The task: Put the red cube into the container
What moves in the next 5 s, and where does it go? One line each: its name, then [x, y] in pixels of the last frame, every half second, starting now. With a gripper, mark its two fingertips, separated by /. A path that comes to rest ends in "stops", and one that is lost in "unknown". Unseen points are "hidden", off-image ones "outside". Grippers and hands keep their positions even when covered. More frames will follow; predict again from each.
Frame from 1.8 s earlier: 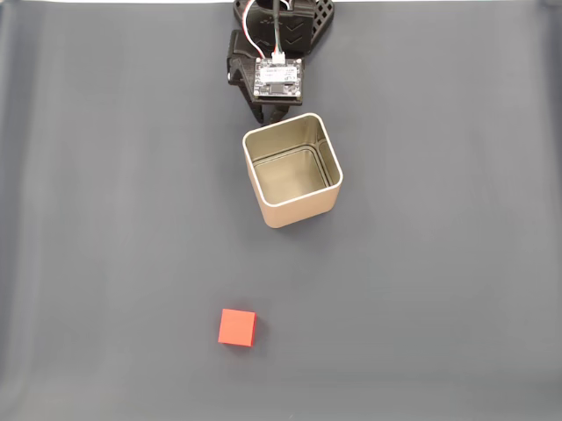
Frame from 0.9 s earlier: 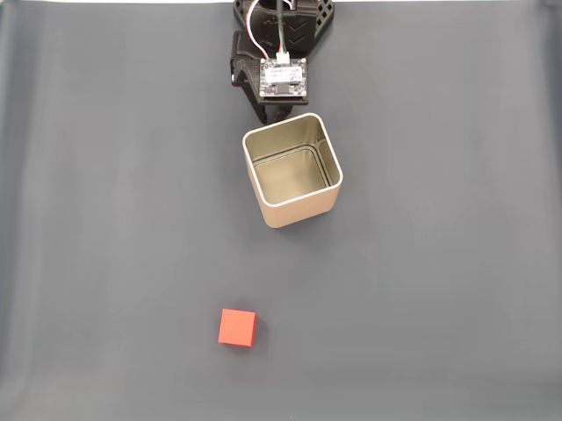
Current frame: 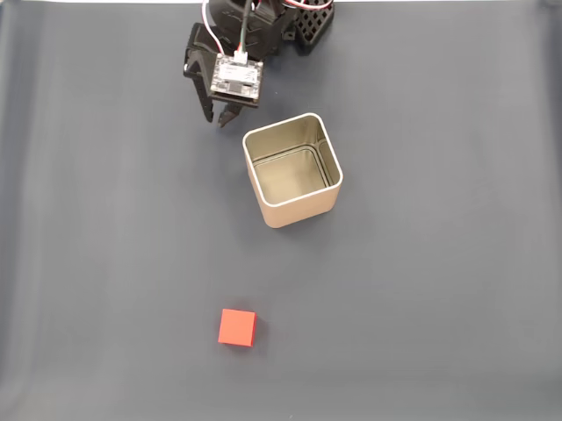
red cube: [237, 327] [237, 327] [237, 327] [237, 327] [237, 327] [237, 327] [237, 327] [237, 327] [231, 320] [258, 249] [282, 175]
gripper: [214, 113]/[214, 113] [159, 131]/[159, 131] [192, 216]/[204, 219] [190, 260]/[262, 275] [197, 300]/[276, 319] [214, 317]/[289, 335] [218, 320]/[290, 337] [220, 323]/[274, 336] [221, 316]/[241, 320] [228, 271]/[254, 273] [268, 174]/[292, 172]

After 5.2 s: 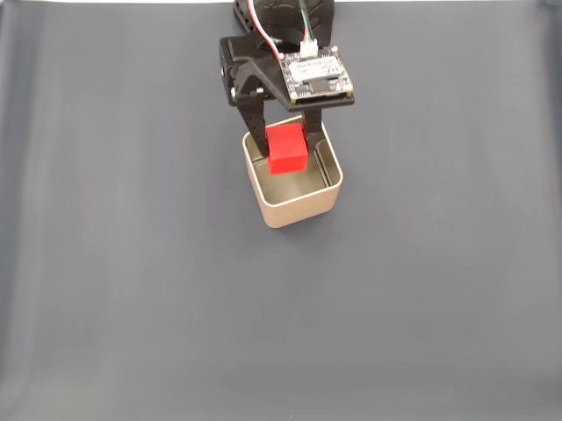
red cube: [287, 148] [292, 142] [291, 142] [302, 165] [309, 179] stops
gripper: [270, 157]/[294, 155] [275, 150]/[298, 147] [275, 149]/[298, 147] [275, 144]/[352, 141] [274, 144]/[368, 140] [275, 149]/[349, 148] [192, 138]/[192, 138] [236, 130]/[236, 130] [273, 118]/[273, 118] [277, 106]/[277, 107] [276, 106]/[276, 106]

